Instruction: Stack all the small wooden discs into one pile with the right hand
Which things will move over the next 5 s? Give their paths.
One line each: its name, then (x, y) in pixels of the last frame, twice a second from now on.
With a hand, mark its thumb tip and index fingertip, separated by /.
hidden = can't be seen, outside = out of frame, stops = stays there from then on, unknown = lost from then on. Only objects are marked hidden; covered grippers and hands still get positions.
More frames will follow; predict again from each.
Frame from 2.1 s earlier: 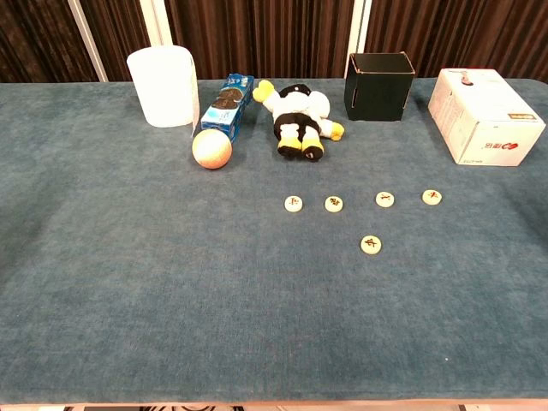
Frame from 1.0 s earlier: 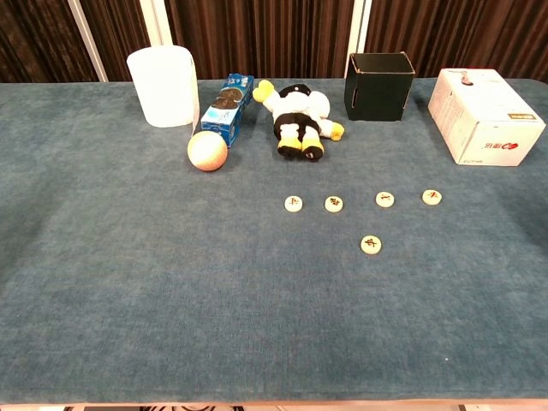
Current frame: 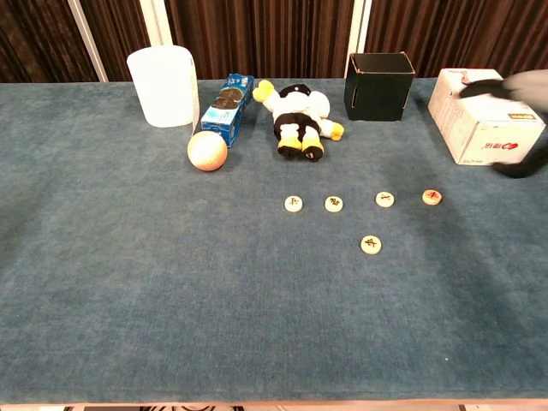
wooden disc with red character: (294, 204) (294, 204) (294, 204) (294, 204) (294, 204) (294, 204) (294, 204) (292, 206) (292, 203) (302, 184) (345, 179)
right robot hand: (494, 166)/(460, 94) (370, 193)/(356, 151) (317, 208)/(314, 178) (302, 210)/(301, 184) (295, 214)/(295, 190) (293, 216)/(293, 196) (295, 216)/(295, 197) (294, 215)/(295, 199) (293, 213)/(296, 196) (304, 193)/(305, 176) (349, 188)/(347, 171)

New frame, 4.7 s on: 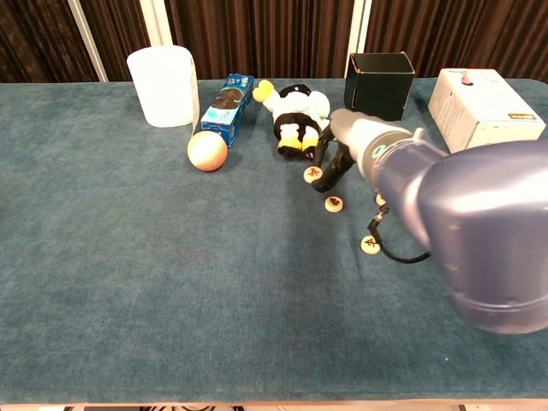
wooden disc with red character: (313, 175) (367, 183) (401, 177) (421, 182) (432, 185) (434, 189) stops
right robot hand: (315, 184)/(316, 167) (371, 191)/(368, 174) (406, 185)/(401, 168) (427, 189)/(421, 173) (438, 191)/(431, 176) (440, 196)/(433, 181) stops

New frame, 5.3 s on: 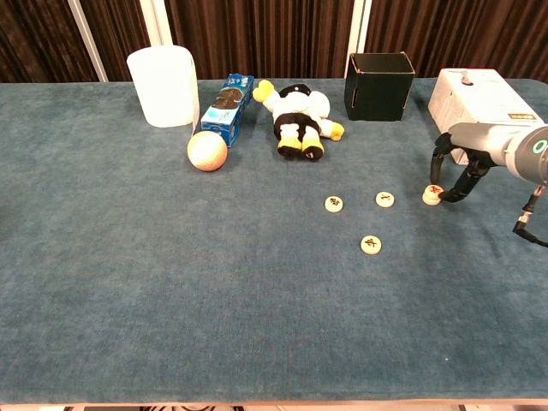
wooden disc with black character: (334, 204) (334, 204) (334, 204) (334, 204) (334, 204) (334, 204) (334, 204) (334, 205) (357, 196) (396, 180) (410, 180)
right robot hand: (441, 195)/(434, 182) (413, 189)/(403, 172) (361, 201)/(352, 179) (348, 207)/(340, 187) (342, 211)/(335, 192) (340, 214)/(334, 196) (338, 213)/(334, 197) (337, 214)/(334, 197) (361, 204)/(358, 188) (402, 187)/(396, 171) (415, 187)/(410, 171)

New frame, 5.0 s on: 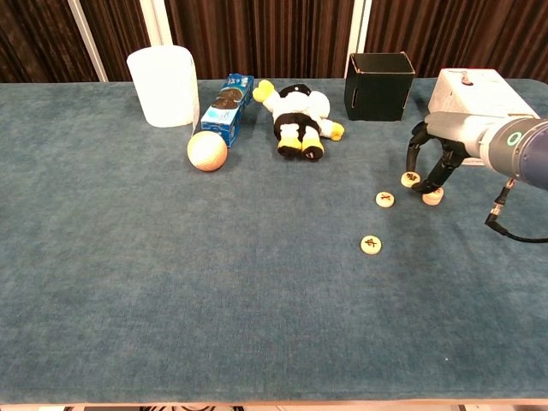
wooden disc with black character: (410, 180) (419, 181) (429, 182) (433, 185) stops
right robot hand: (415, 187)/(410, 171) (424, 187)/(419, 172) (433, 189)/(428, 174) (438, 192)/(433, 176) (442, 193)/(438, 177) (441, 194)/(437, 178) (441, 195)/(436, 179) (441, 196)/(436, 180) (443, 197)/(436, 180) (434, 193)/(425, 177) (411, 196)/(402, 179)

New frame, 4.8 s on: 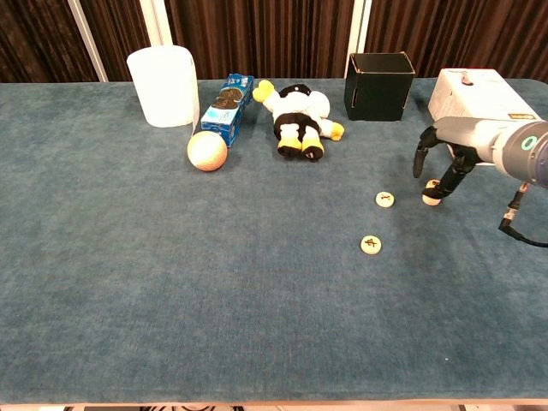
wooden disc with red character: (384, 199) (384, 199) (384, 199) (384, 199) (384, 200) (384, 201) (386, 201) (389, 178) (429, 161) (434, 171) (438, 179)
right robot hand: (426, 192)/(416, 176) (389, 202)/(380, 184) (392, 204)/(384, 187) (395, 204)/(389, 190) (392, 207)/(386, 192) (388, 210)/(383, 193) (389, 210)/(385, 193) (392, 186)/(387, 170) (432, 168)/(426, 152) (438, 178)/(432, 162) (442, 186)/(436, 170)

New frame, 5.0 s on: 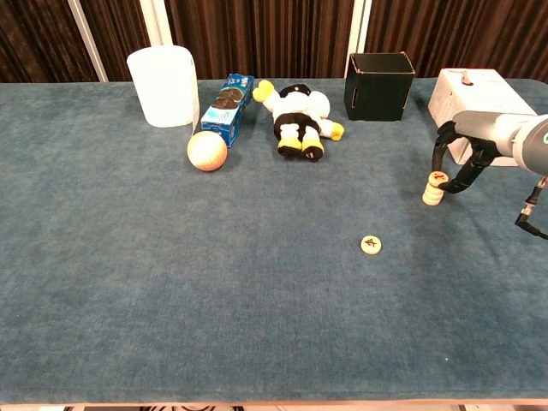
wooden disc with black character: (371, 245) (371, 245) (371, 245) (371, 245) (371, 245) (371, 245) (371, 245) (371, 245) (371, 245) (372, 247) (370, 231)
right robot hand: (442, 186)/(436, 170) (443, 187)/(438, 172) (444, 188)/(438, 174) (442, 186)/(436, 171) (425, 184)/(416, 168) (389, 203)/(375, 180) (375, 242)/(357, 215) (377, 253)/(359, 226) (379, 259)/(363, 233) (378, 259)/(367, 238) (375, 241)/(366, 221)

